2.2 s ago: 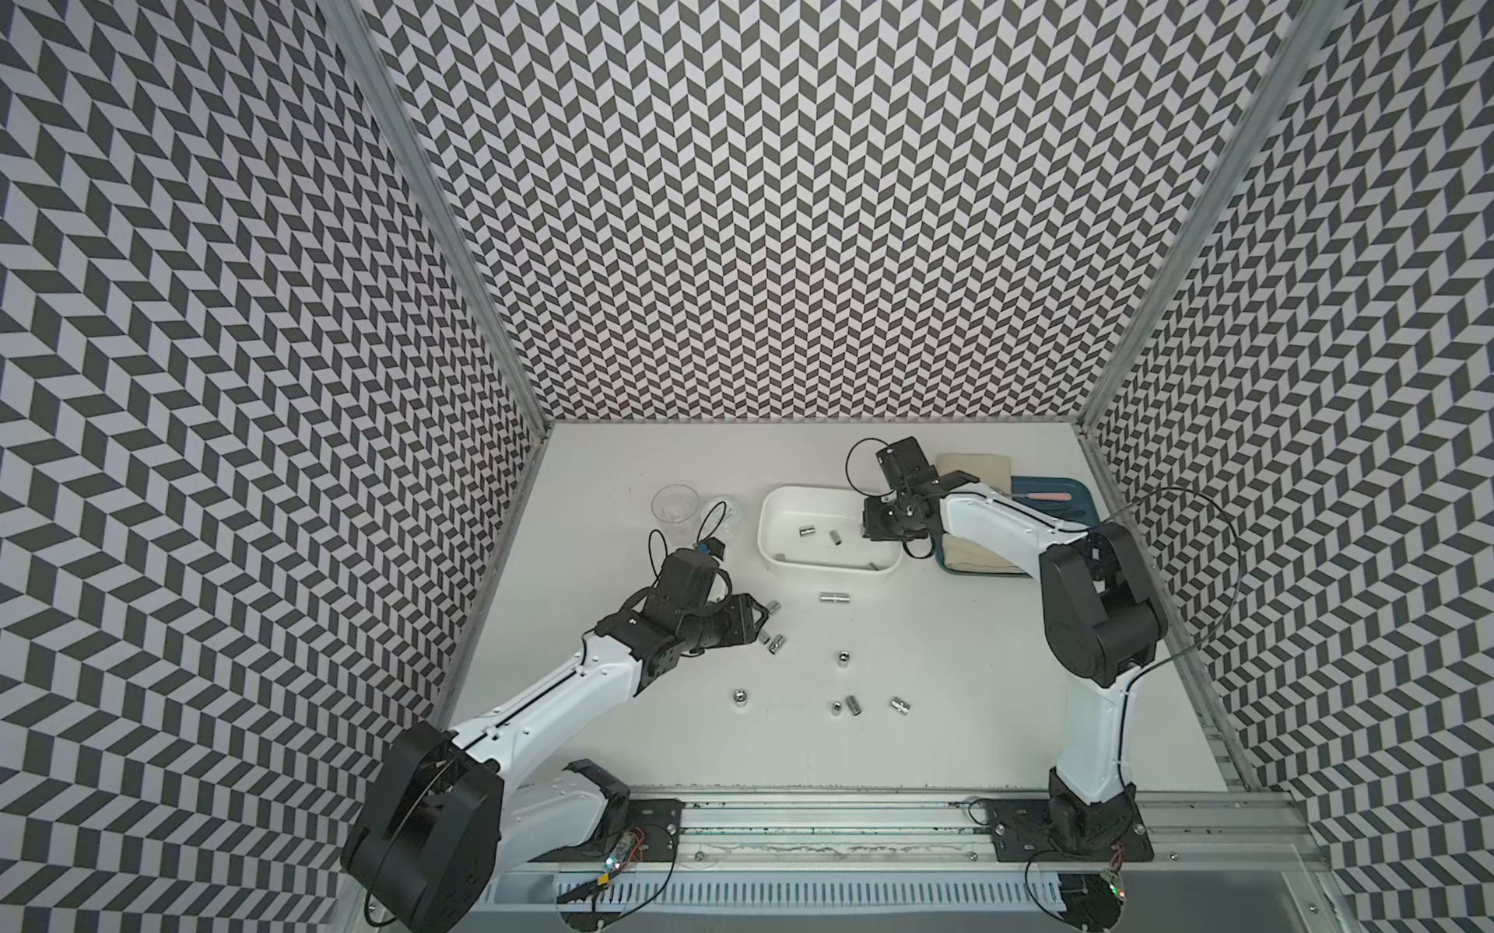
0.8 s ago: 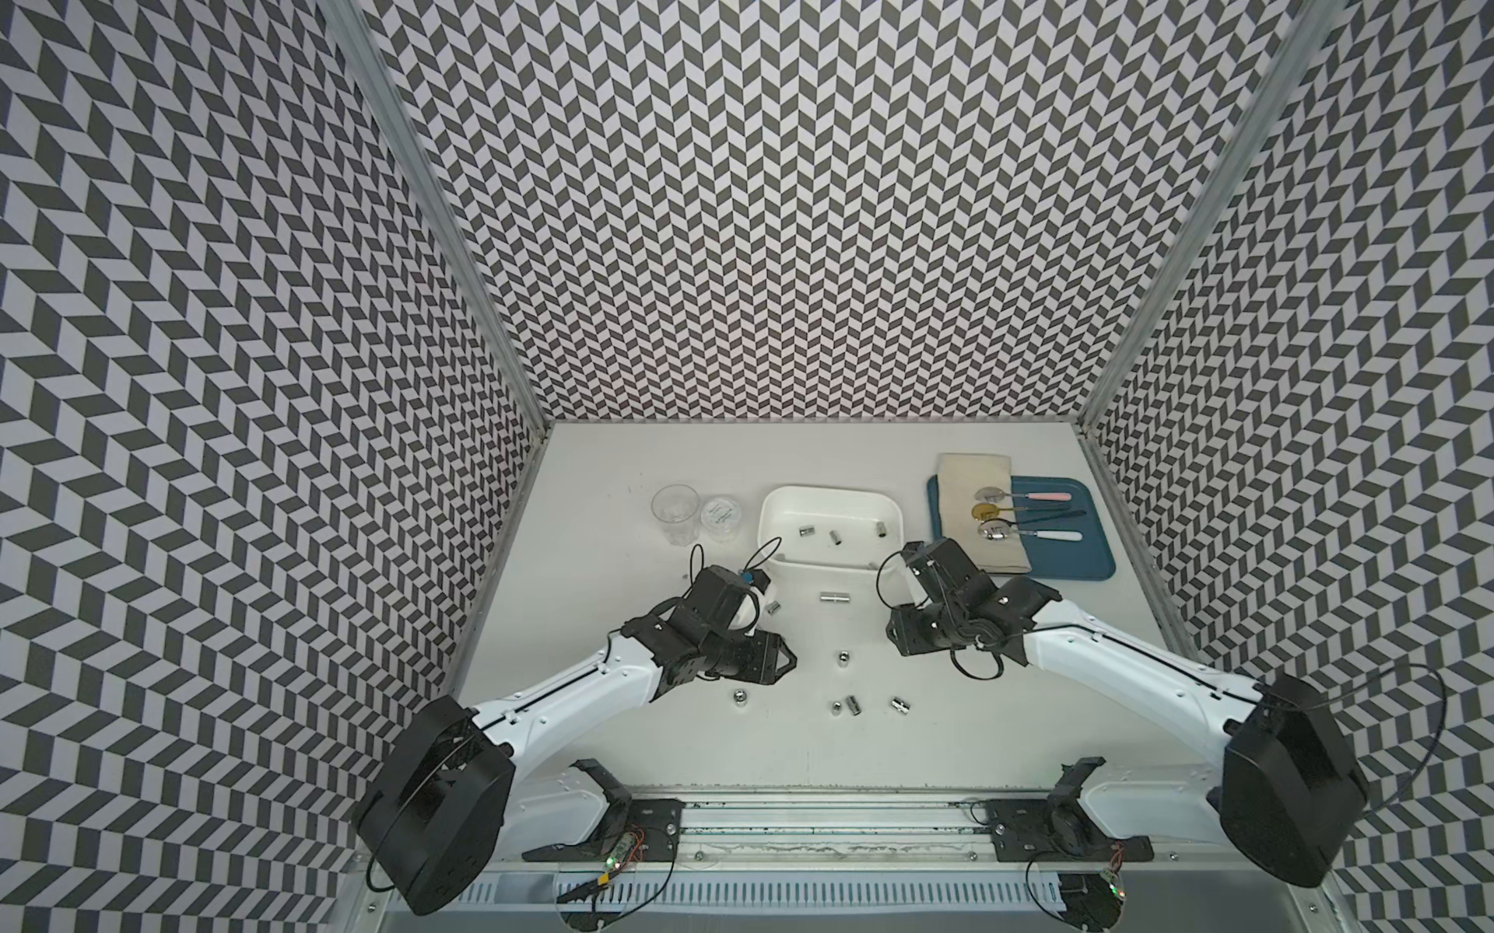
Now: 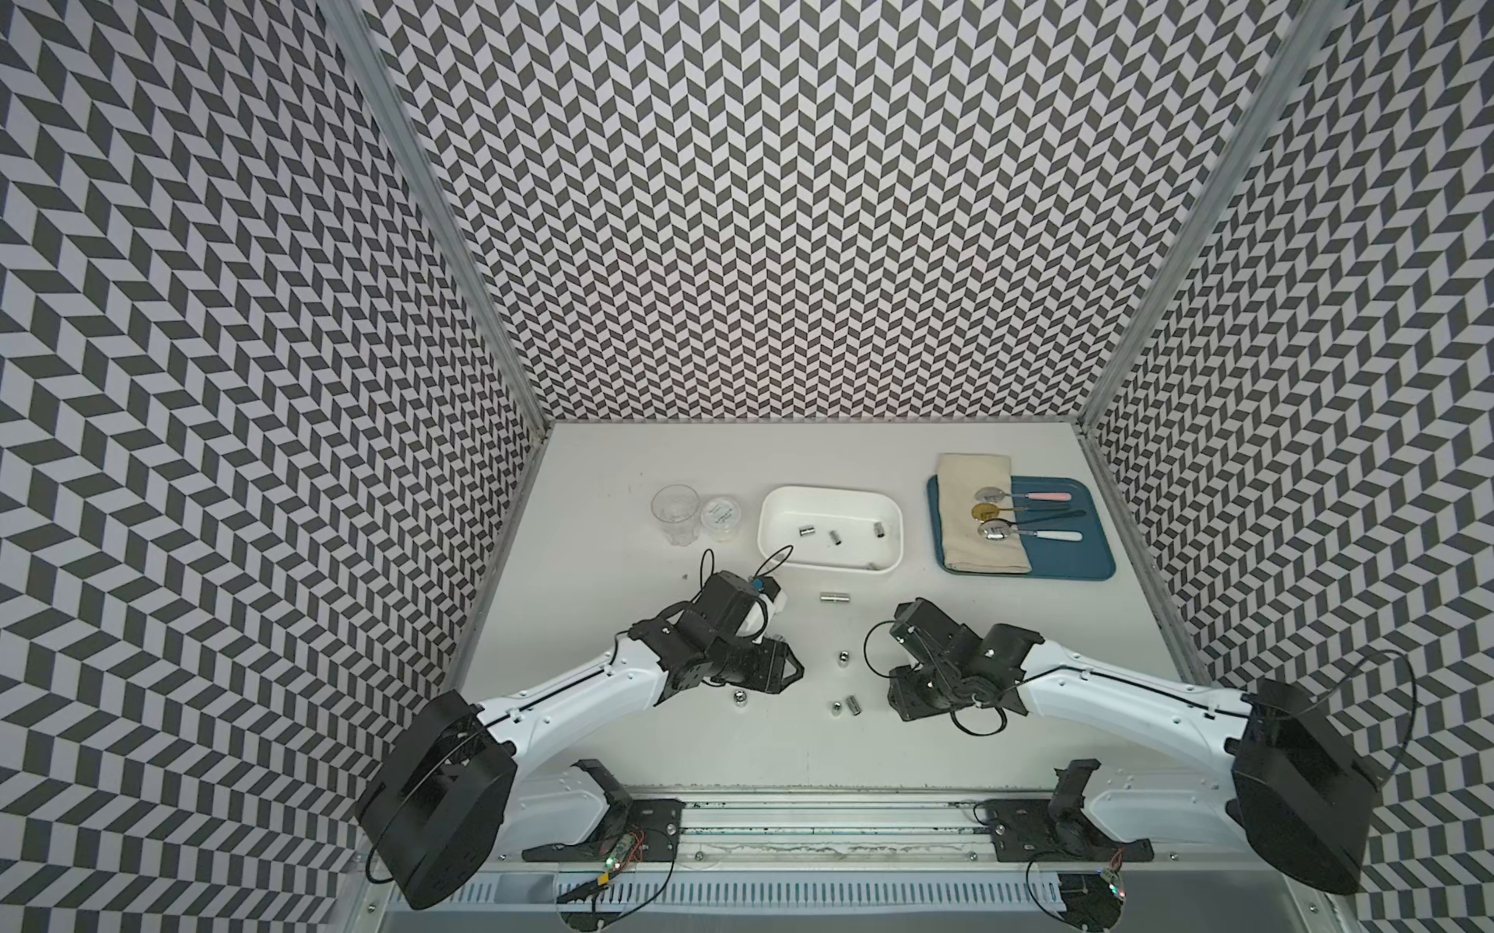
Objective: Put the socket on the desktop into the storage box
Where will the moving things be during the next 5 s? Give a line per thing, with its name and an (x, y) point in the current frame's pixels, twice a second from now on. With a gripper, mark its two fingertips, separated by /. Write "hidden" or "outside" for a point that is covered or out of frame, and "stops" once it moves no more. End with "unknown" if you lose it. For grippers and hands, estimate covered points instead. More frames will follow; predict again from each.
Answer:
robot's left gripper: (780, 669)/(802, 674) (779, 669)/(802, 673) (778, 670)/(801, 674) (778, 671)/(801, 674) (769, 657)/(793, 659) (751, 624)/(774, 622) (742, 611)/(765, 607) stops
robot's right gripper: (891, 700)/(916, 695) (889, 709)/(912, 704) (890, 711)/(904, 708) (891, 708)/(901, 706) (872, 654)/(883, 651) (868, 584)/(879, 582) (856, 532)/(866, 531) (851, 524)/(861, 524) (852, 522)/(864, 522) (849, 521)/(865, 521) (846, 534)/(863, 532)

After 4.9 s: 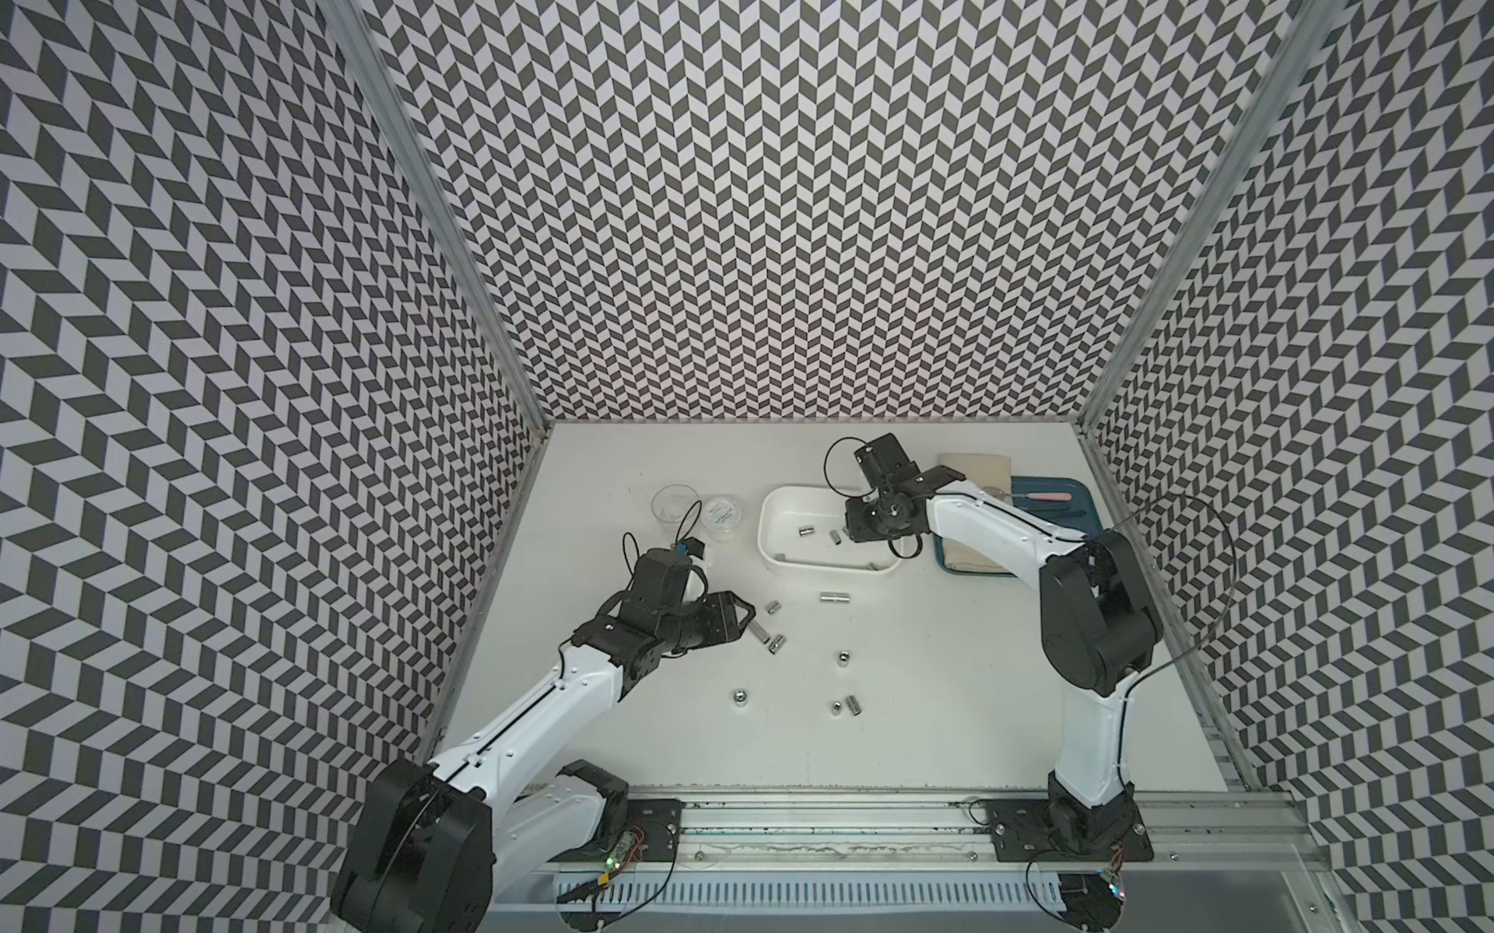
robot's left gripper: (731, 617)/(754, 611) (743, 630)/(765, 625) (748, 655)/(771, 651) (748, 661)/(771, 656) (747, 662)/(771, 657) (747, 662)/(771, 657) (747, 663)/(770, 658) (747, 663)/(770, 658) (747, 649)/(770, 643) (750, 625)/(773, 619) (748, 615)/(771, 609)
robot's right gripper: (850, 527)/(867, 525) (841, 571)/(858, 566) (851, 624)/(871, 617) (841, 652)/(862, 643) (835, 656)/(856, 647) (832, 665)/(853, 656) (836, 665)/(850, 658) (838, 663)/(849, 658) (836, 631)/(846, 627) (840, 554)/(851, 552) (836, 528)/(846, 527)

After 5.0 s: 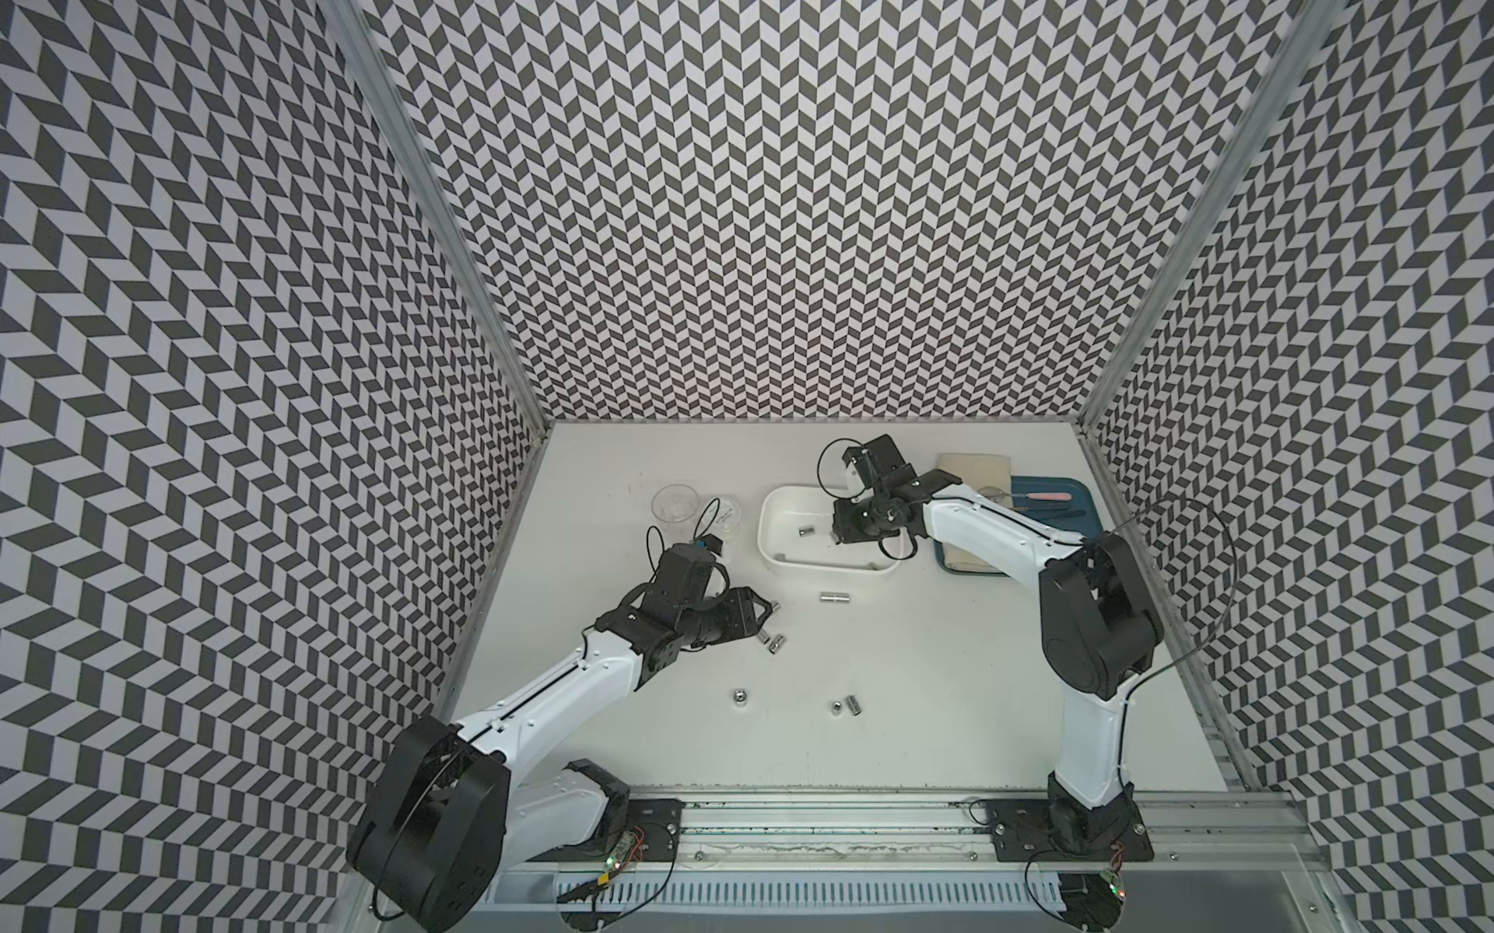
robot's left gripper: (748, 615)/(771, 609) (747, 614)/(770, 608) (745, 618)/(768, 612) (745, 618)/(768, 612) (750, 631)/(774, 627) (767, 648)/(790, 648) (778, 668)/(801, 670) stops
robot's right gripper: (834, 527)/(845, 526) (832, 529)/(843, 529) (832, 523)/(848, 525) (842, 519)/(858, 521) (850, 549)/(867, 548) (857, 602)/(876, 598) (864, 662)/(884, 655) (858, 691)/(879, 682) (852, 712)/(873, 701) (852, 710)/(870, 701) (849, 701)/(859, 696)

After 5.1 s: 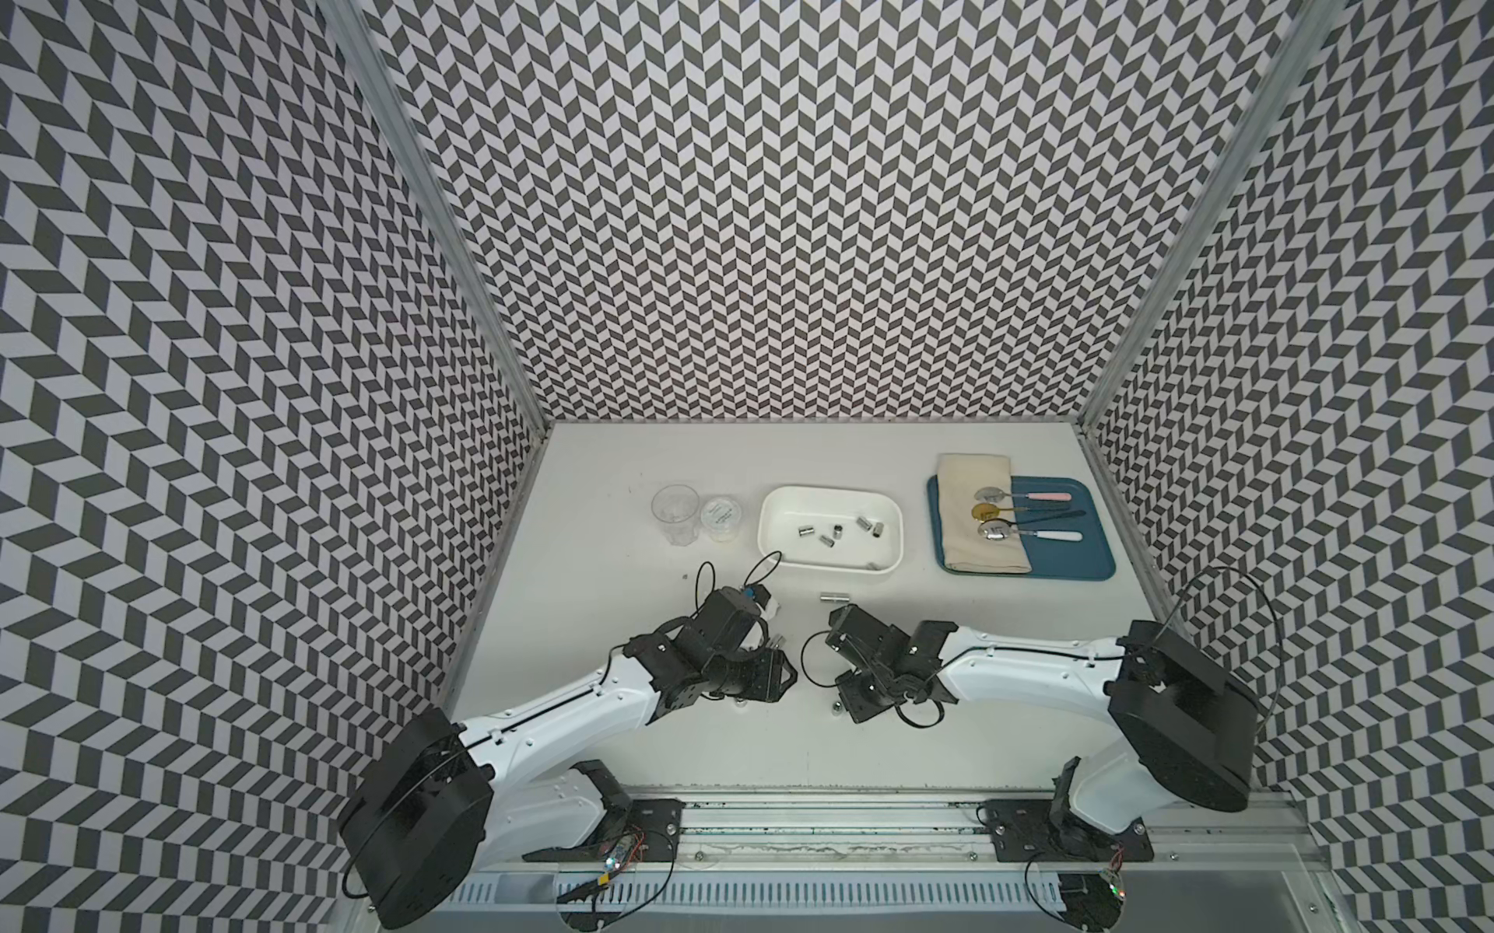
robot's left gripper: (771, 675)/(796, 678) (771, 674)/(796, 677) (768, 670)/(793, 673) (761, 631)/(786, 630) (757, 622)/(781, 620) (753, 620)/(777, 617) (752, 621)/(776, 618) (748, 619)/(772, 615) (734, 610)/(758, 605) (706, 607)/(731, 598) (684, 610)/(709, 599)
robot's right gripper: (849, 700)/(858, 695) (854, 695)/(863, 690) (865, 664)/(874, 661) (859, 578)/(868, 576) (844, 522)/(853, 521) (847, 520)/(857, 520) (847, 520)/(862, 519) (847, 518)/(862, 517) (837, 533)/(853, 530) (821, 577)/(836, 571) (802, 620)/(816, 612)

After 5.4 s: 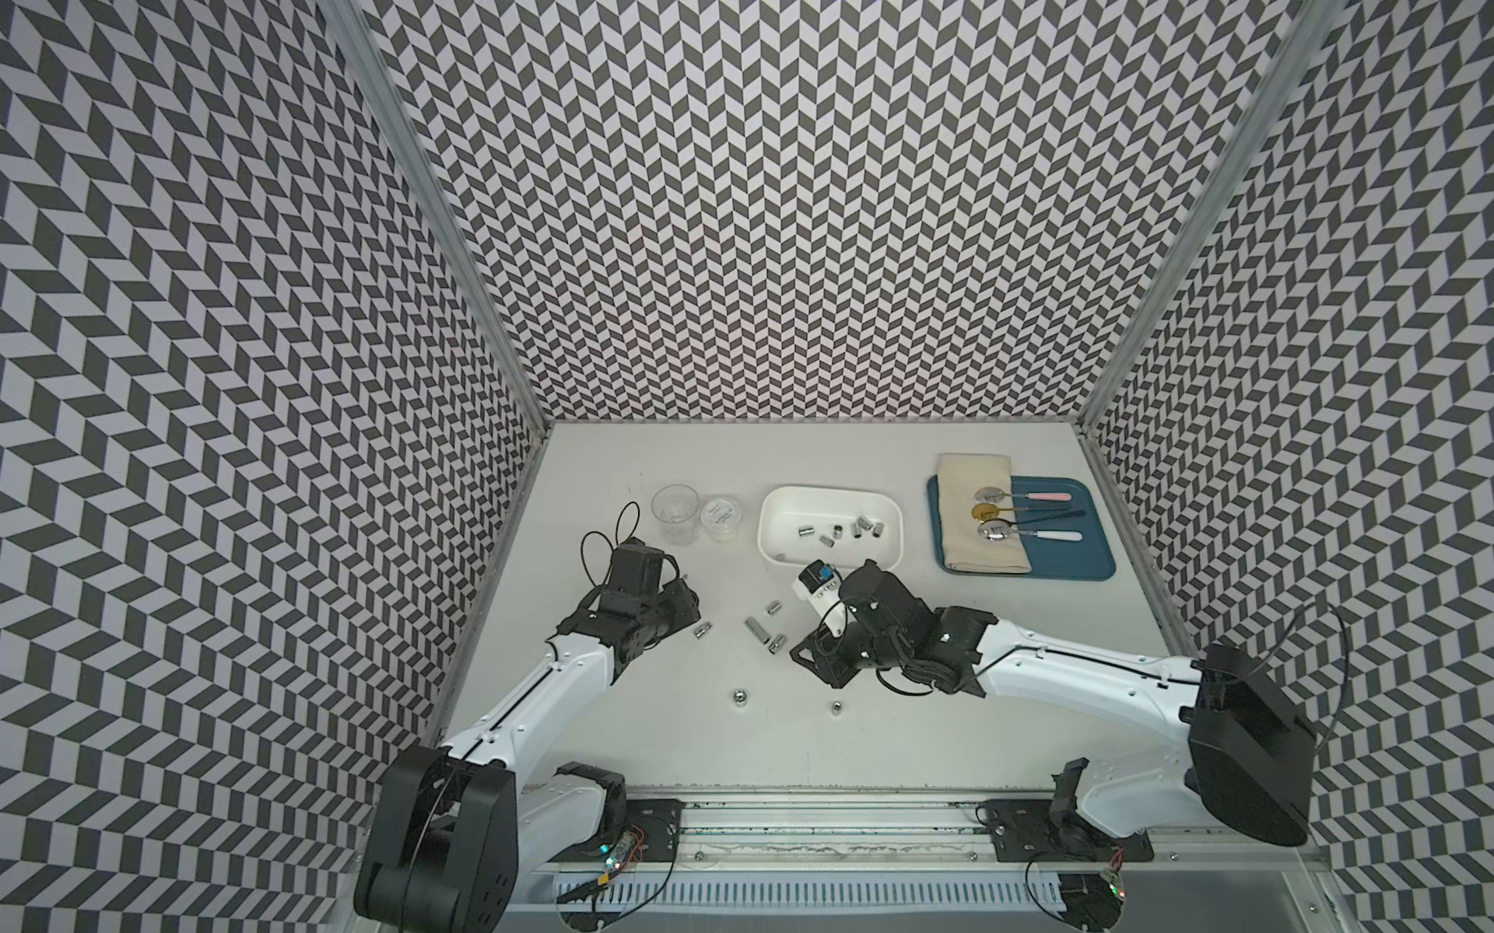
robot's left gripper: (671, 610)/(695, 598) (675, 627)/(699, 614) (695, 631)/(719, 619) (703, 631)/(726, 623) (714, 633)/(737, 629) (716, 649)/(743, 646) (724, 657)/(743, 656) (727, 657)/(739, 657) (728, 656)/(737, 656) (730, 622)/(739, 621) (755, 576)/(765, 576)
robot's right gripper: (792, 655)/(805, 644) (795, 658)/(808, 647) (798, 663)/(812, 653) (799, 665)/(813, 655) (801, 666)/(815, 656) (802, 667)/(816, 657) (802, 668)/(816, 658) (803, 667)/(817, 657) (804, 666)/(818, 656) (823, 645)/(837, 638) (844, 619)/(859, 613)

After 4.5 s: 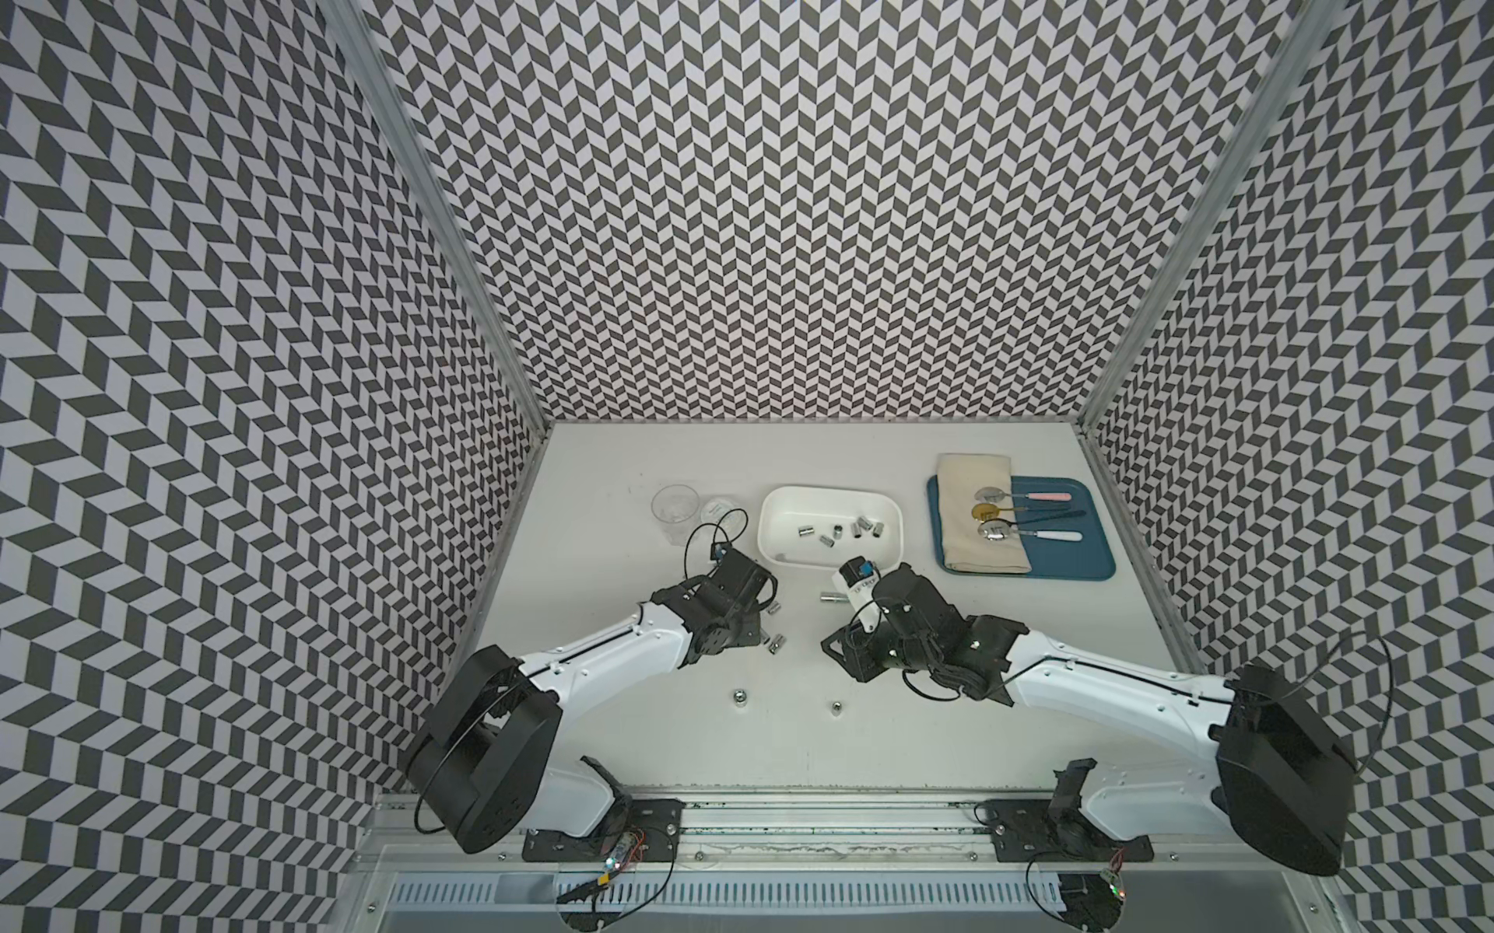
robot's left gripper: (730, 622)/(739, 621) (755, 576)/(765, 576) (780, 538)/(789, 538) (796, 525)/(804, 524) (797, 528)/(805, 528) (791, 528)/(810, 527) (789, 511)/(810, 510) (778, 529)/(800, 527) (756, 586)/(780, 585) (745, 631)/(768, 631) (743, 633)/(765, 631)
robot's right gripper: (823, 645)/(837, 638) (844, 619)/(859, 613) (859, 615)/(874, 611) (863, 618)/(878, 614) (866, 619)/(881, 615) (869, 621)/(884, 618) (869, 620)/(886, 616) (869, 620)/(888, 616) (864, 629)/(883, 624) (840, 693)/(860, 682) (829, 708)/(850, 695)

